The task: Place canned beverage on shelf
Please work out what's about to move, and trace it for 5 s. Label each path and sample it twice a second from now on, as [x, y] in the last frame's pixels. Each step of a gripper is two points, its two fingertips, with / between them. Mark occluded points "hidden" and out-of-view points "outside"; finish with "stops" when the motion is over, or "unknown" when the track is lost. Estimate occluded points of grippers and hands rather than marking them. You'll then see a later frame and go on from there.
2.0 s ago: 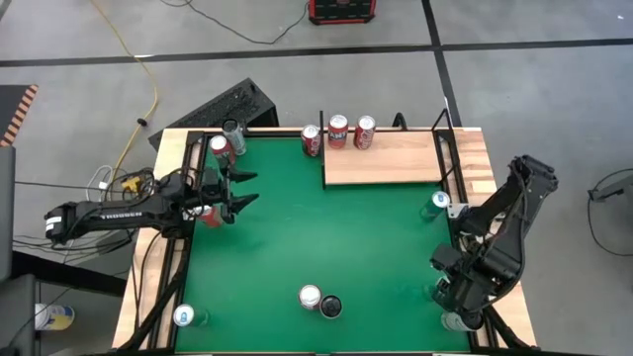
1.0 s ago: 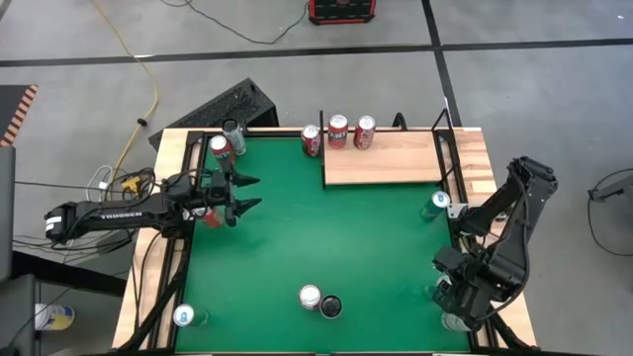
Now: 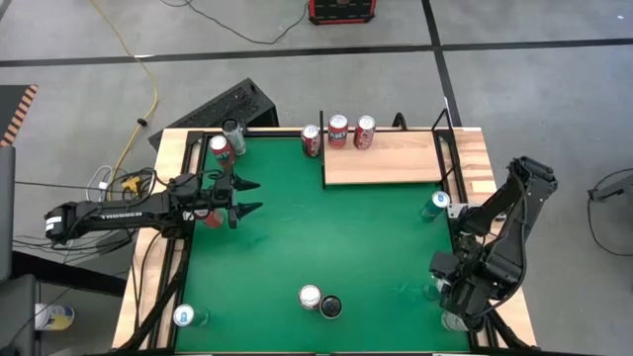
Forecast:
slim teal and silver can: [436, 289] [435, 288] [434, 287] [434, 286] [433, 286] [435, 287] [434, 288] [431, 286] [428, 284] [418, 255] [404, 208]
robot's right gripper: [447, 286]/[453, 267] [446, 289]/[451, 271] [442, 299]/[449, 281] [442, 299]/[449, 281] [443, 299]/[450, 282] [444, 293]/[455, 274] [445, 296]/[458, 273] [441, 296]/[454, 274] [442, 293]/[449, 277] [415, 260]/[422, 244] [401, 207]/[407, 192]

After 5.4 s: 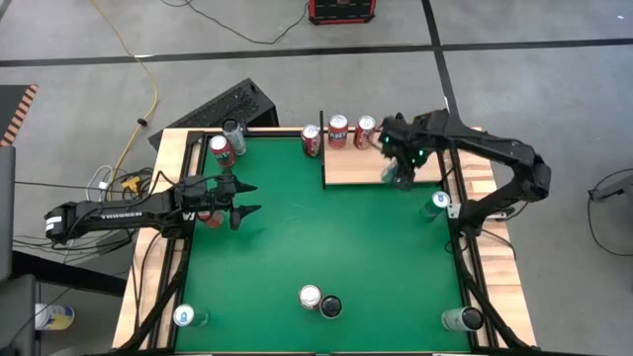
slim teal and silver can: [393, 171] [396, 160] [396, 157] [396, 158] [396, 158] [395, 158] [393, 156] [391, 149] [389, 144] stops
robot's right gripper: [402, 174]/[408, 160] [405, 159]/[411, 145] [402, 159]/[407, 145] [402, 161]/[408, 142] [408, 159]/[417, 142] [406, 169]/[409, 164] [399, 162]/[399, 162] [392, 157]/[392, 157] [391, 151]/[391, 151] [389, 152]/[389, 152] [386, 149]/[386, 148]

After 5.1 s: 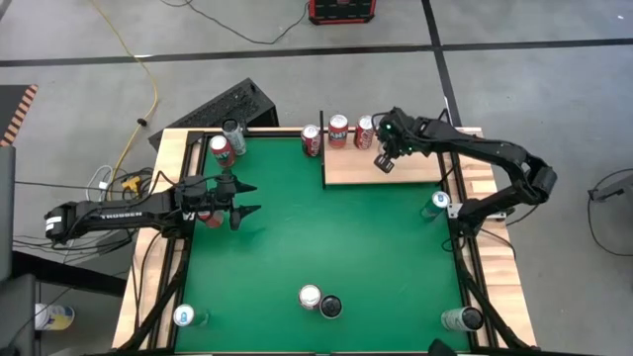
robot's left gripper: [258, 189]/[262, 205] [258, 189]/[262, 205] [255, 194]/[259, 211] [252, 198]/[256, 214] [252, 198]/[256, 214] [252, 198]/[256, 214] [252, 198]/[256, 214] [252, 196]/[255, 213] [257, 190]/[262, 203] [239, 141]/[253, 154] [226, 112]/[241, 122]
robot's right gripper: [386, 147]/[386, 146] [389, 140]/[389, 139] [406, 147]/[406, 147] [406, 138]/[406, 138] [402, 135]/[403, 135] [400, 132]/[400, 132] [411, 151]/[411, 150] [394, 190]/[394, 190] [387, 202]/[387, 202] [375, 214]/[375, 213] [373, 231]/[373, 230]

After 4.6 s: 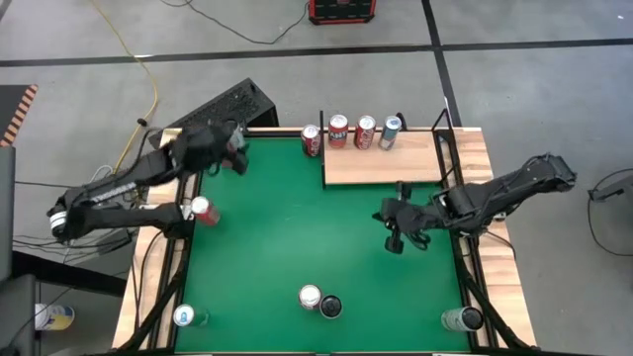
silver can with black top: [234, 136] [234, 136] [234, 136] [234, 136] [234, 136] [234, 137] [249, 147] [267, 158] [301, 207] [296, 230] [295, 239]
robot's left gripper: [234, 129]/[249, 142] [226, 110]/[242, 120] [230, 116]/[243, 127] [230, 113]/[245, 125] [224, 120]/[240, 132] [227, 123]/[242, 135] [230, 126]/[240, 134] [261, 142]/[268, 152] [295, 191]/[294, 208] [297, 214]/[292, 230] [300, 223]/[292, 242]
robot's right gripper: [373, 218]/[373, 217] [373, 233]/[373, 232] [375, 233]/[375, 232] stops

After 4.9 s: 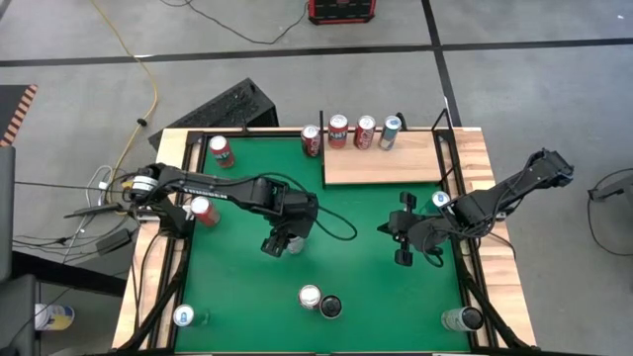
robot's left gripper: [300, 223]/[291, 241] [300, 223]/[293, 242] [297, 222]/[290, 242] [301, 210]/[296, 231] [293, 211]/[306, 227] [294, 218]/[305, 234] [297, 223]/[307, 241] [298, 222]/[307, 240] [297, 220]/[305, 239] [295, 218]/[303, 238] [295, 225]/[302, 244]

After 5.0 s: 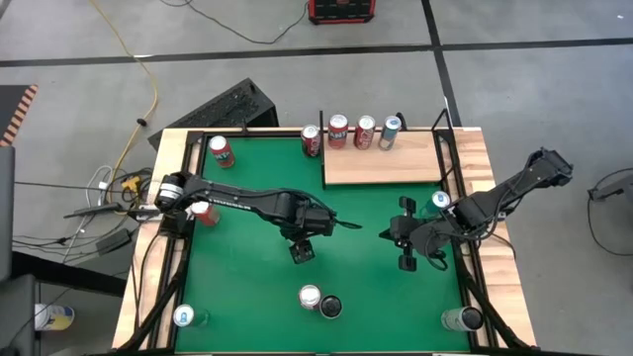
robot's left gripper: [295, 225]/[302, 244] [296, 230]/[297, 246] [298, 243]/[284, 255] [301, 243]/[286, 258] [303, 239]/[287, 257] [300, 228]/[304, 251] [292, 233]/[305, 252] [291, 233]/[305, 251] [292, 231]/[306, 249] [289, 235]/[303, 253] [290, 240]/[303, 258]

